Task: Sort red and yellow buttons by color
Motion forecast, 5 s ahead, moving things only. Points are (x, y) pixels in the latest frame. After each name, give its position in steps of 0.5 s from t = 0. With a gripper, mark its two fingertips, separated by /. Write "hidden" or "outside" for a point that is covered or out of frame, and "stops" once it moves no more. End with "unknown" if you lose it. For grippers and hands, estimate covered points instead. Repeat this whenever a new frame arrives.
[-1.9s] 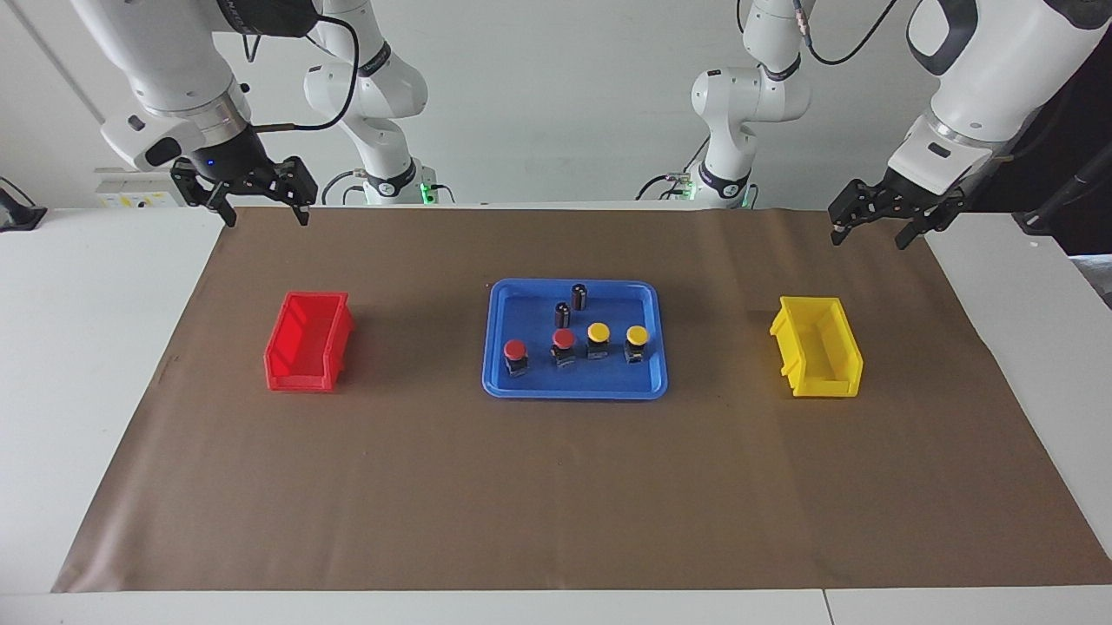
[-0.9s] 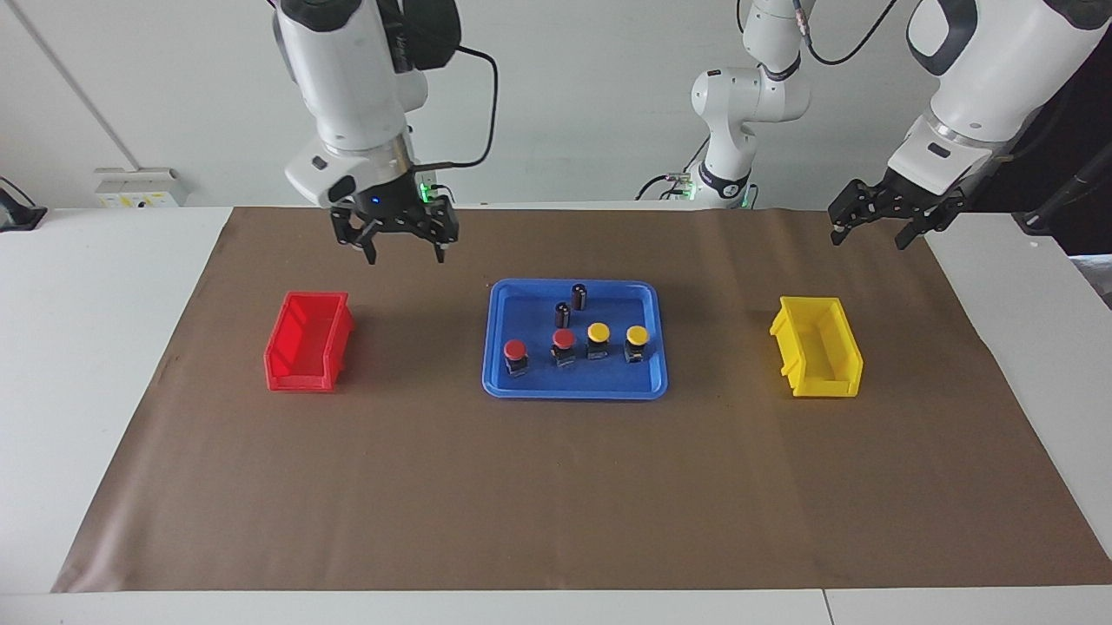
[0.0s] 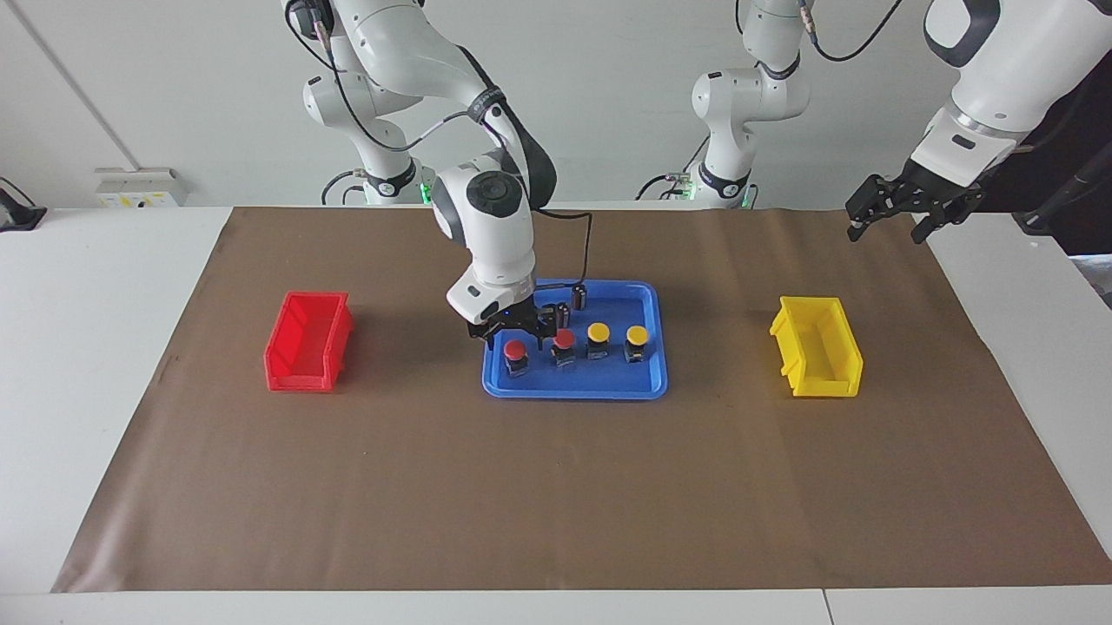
red push button: (516, 356) (516, 356) (514, 356) (386, 330) (292, 313) (304, 314) (311, 319) stops
yellow push button: (636, 344) (636, 344) (636, 344) (636, 344) (636, 344) (636, 344) (636, 344) (636, 344) (637, 344) (683, 337) (767, 325)
robot's left gripper: (856, 237)/(915, 238) (851, 237)/(911, 239) (847, 238)/(906, 240) (717, 289)/(770, 288) (626, 327)/(671, 323) (621, 330)/(664, 327) (625, 335)/(660, 333) (626, 337)/(659, 334) (631, 341)/(650, 339) (661, 315)/(682, 311) (833, 293)/(856, 291)
robot's right gripper: (492, 349)/(538, 350) (496, 354)/(532, 353) (501, 357)/(523, 357) (372, 317)/(397, 314) (277, 312)/(301, 307) (291, 315)/(313, 310) (299, 322)/(320, 317) (264, 313)/(317, 301) (363, 297)/(420, 290) (448, 304)/(506, 302) (529, 319)/(583, 318)

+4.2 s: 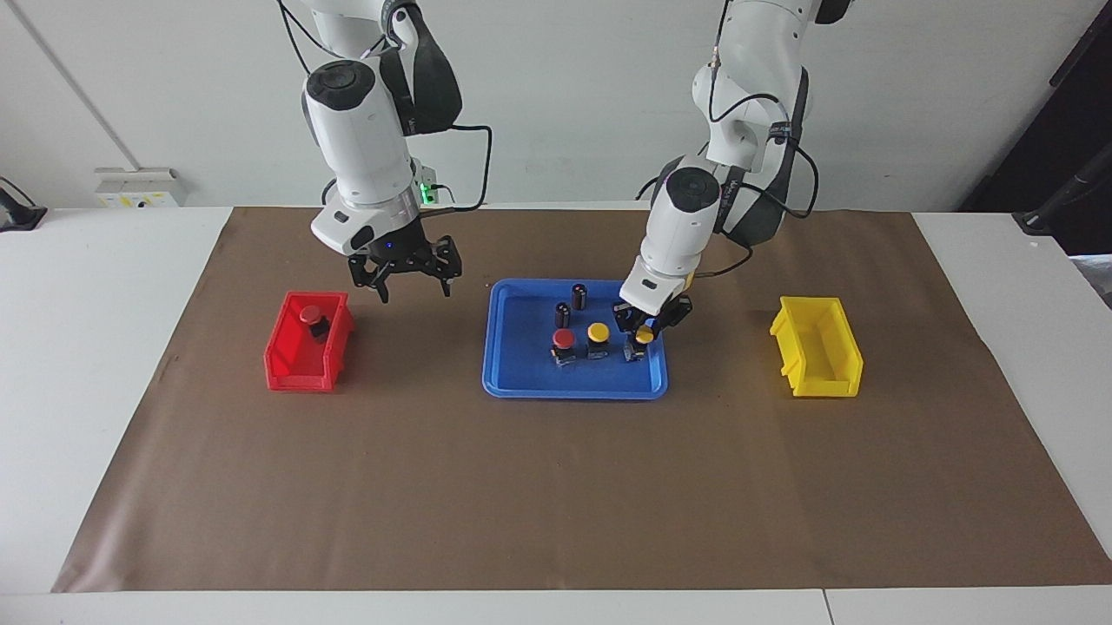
red push button: (563, 347) (563, 347) (563, 347) (563, 347) (563, 347) (558, 347) (427, 340) (312, 346) (288, 349) (301, 348) (305, 351)
yellow push button: (638, 344) (722, 332) (806, 320) (823, 321) (812, 324) stops
robot's left gripper: (632, 339)/(651, 337) (749, 296)/(772, 293) (838, 305)/(859, 304) (816, 316)/(836, 315) (806, 323)/(826, 322) (798, 322)/(838, 320) (831, 286)/(885, 286) (659, 317)/(709, 308) (570, 333)/(615, 324) (575, 338)/(619, 328) (579, 340)/(620, 331)
robot's right gripper: (389, 300)/(446, 295) (489, 313)/(545, 311) (538, 338)/(588, 337) (541, 346)/(581, 345) (543, 348)/(575, 347) (548, 350)/(569, 349) (445, 347)/(469, 343) (263, 347)/(288, 339) (280, 351)/(303, 344) (286, 354)/(308, 347) (254, 330)/(309, 315)

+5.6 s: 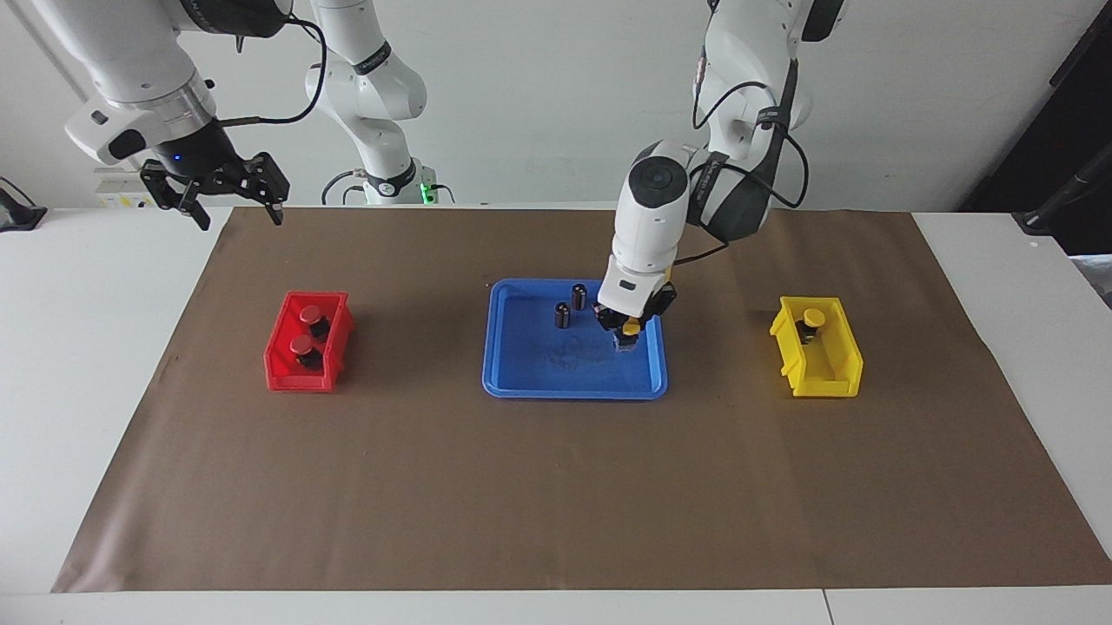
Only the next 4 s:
yellow push button: (627, 333) (765, 342) (847, 350) (836, 350) (823, 354) stops
robot's left gripper: (618, 335)/(638, 328) (783, 341)/(806, 339) (848, 350)/(870, 348) (833, 346)/(854, 343) (810, 356)/(831, 354) (812, 358)/(833, 357) (812, 362)/(840, 359) (833, 351)/(867, 347) (850, 287)/(908, 284)

